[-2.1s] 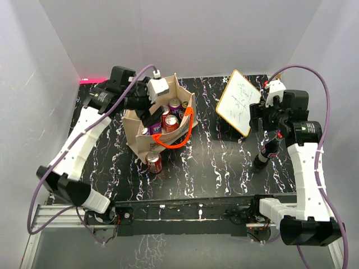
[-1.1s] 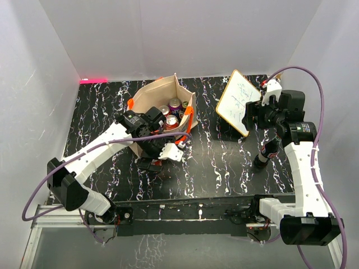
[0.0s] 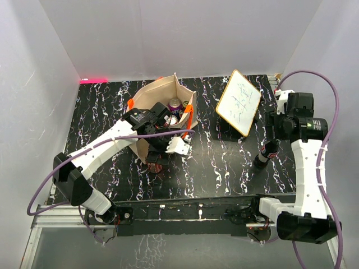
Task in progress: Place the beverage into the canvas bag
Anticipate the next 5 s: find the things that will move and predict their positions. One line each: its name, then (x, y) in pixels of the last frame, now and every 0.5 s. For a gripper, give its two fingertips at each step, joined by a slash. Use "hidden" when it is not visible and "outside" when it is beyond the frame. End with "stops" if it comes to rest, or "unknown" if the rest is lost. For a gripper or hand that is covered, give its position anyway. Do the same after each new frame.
dark cola bottle with red cap: (268, 151) (267, 151) (267, 151) (264, 137) (251, 107) (216, 89) (179, 88) (166, 100) (160, 112) (159, 120) (161, 124)
robot's left gripper: (169, 144)/(162, 164) (171, 143)/(164, 163) (172, 141)/(166, 161) (180, 132)/(176, 154) (166, 93)/(177, 112) (120, 85)/(140, 94) (112, 106)/(128, 111) (116, 109)/(131, 115) (117, 110)/(132, 116) (120, 111)/(134, 117) (121, 113)/(135, 118)
robot's right gripper: (271, 136)/(290, 133) (270, 141)/(283, 139) (272, 138)/(280, 137) (270, 125)/(277, 124) (264, 82)/(272, 81) (218, 64)/(225, 60) (173, 63)/(178, 57) (153, 78)/(158, 73) (149, 97)/(153, 92) (153, 107)/(157, 102) (158, 116)/(161, 111)

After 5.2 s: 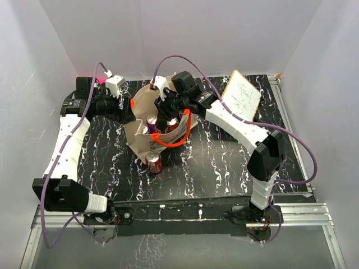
robot's right gripper: (158, 117)/(160, 112) (155, 119)/(158, 114) (154, 122)/(157, 115) (150, 125)/(154, 115) (145, 123)/(151, 110) (149, 116)/(152, 111) (158, 113)/(161, 109) (163, 118)/(165, 113) (159, 117)/(161, 112) (159, 125)/(163, 117) (157, 125)/(163, 112)

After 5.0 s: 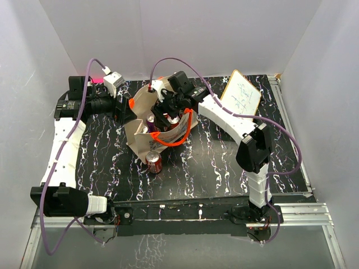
red cola can: (154, 162) (154, 162) (154, 162) (154, 162) hidden hidden hidden (154, 164) (163, 165) (169, 167) (171, 169)
robot's left gripper: (124, 107)/(137, 116) (131, 98)/(141, 113) (150, 116)/(153, 135) (168, 152)/(157, 171) (164, 160)/(150, 176) (163, 152)/(150, 167) (160, 155)/(150, 166) (160, 156)/(151, 167) (168, 155)/(161, 168) (175, 157)/(169, 170) (176, 159)/(170, 171)
robot's right gripper: (157, 125)/(164, 112) (167, 110)/(177, 96) (182, 101)/(194, 86) (189, 105)/(202, 91) (199, 102)/(212, 90) (199, 100)/(212, 89) (199, 99)/(211, 89) (199, 100)/(211, 89) (198, 100)/(211, 90) (200, 101)/(212, 92) (202, 103)/(215, 94)

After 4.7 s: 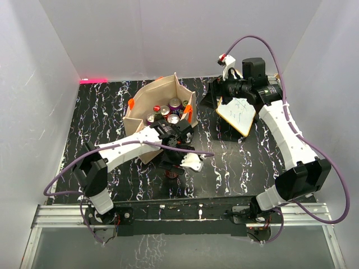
red cola can: (172, 168) (171, 169) (171, 170) (184, 155) (189, 125) (158, 97) (148, 99) (141, 109) (147, 122) (145, 128) (143, 132)
robot's left gripper: (177, 159)/(170, 171) (176, 159)/(169, 173) (174, 161)/(167, 174) (183, 149)/(178, 163) (186, 115)/(185, 131) (148, 88)/(155, 100) (138, 89)/(146, 101) (132, 99)/(140, 111) (143, 110)/(147, 124) (140, 114)/(143, 127) (137, 117)/(142, 130)

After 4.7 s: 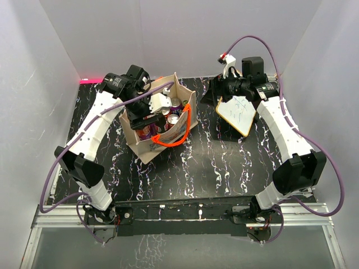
red cola can: (143, 130) (143, 133) hidden hidden hidden hidden hidden hidden hidden hidden (147, 136)
robot's left gripper: (138, 115)/(141, 129) (138, 121)/(145, 133) (139, 126)/(146, 137) (138, 132)/(145, 143) (140, 132)/(146, 144) (140, 134)/(147, 144) (140, 135)/(147, 145) (140, 136)/(147, 147) (141, 137)/(147, 147) (142, 136)/(148, 147) (141, 135)/(149, 150)

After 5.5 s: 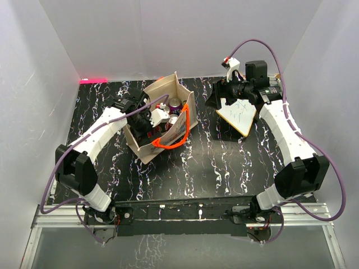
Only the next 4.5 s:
robot's left gripper: (140, 132)/(148, 148) (139, 127)/(147, 144) (131, 105)/(144, 120) (94, 91)/(115, 95) (82, 74)/(104, 77) (78, 68)/(102, 72) (80, 75)/(104, 79) (82, 75)/(105, 75) (78, 79)/(101, 78) (80, 89)/(103, 88)
robot's right gripper: (205, 103)/(218, 95) (205, 103)/(218, 95) (205, 103)/(218, 95) (208, 92)/(223, 85) (226, 73)/(248, 68) (238, 67)/(262, 64) (238, 62)/(262, 61) (237, 62)/(260, 60) (241, 79)/(265, 76) (246, 82)/(272, 78)

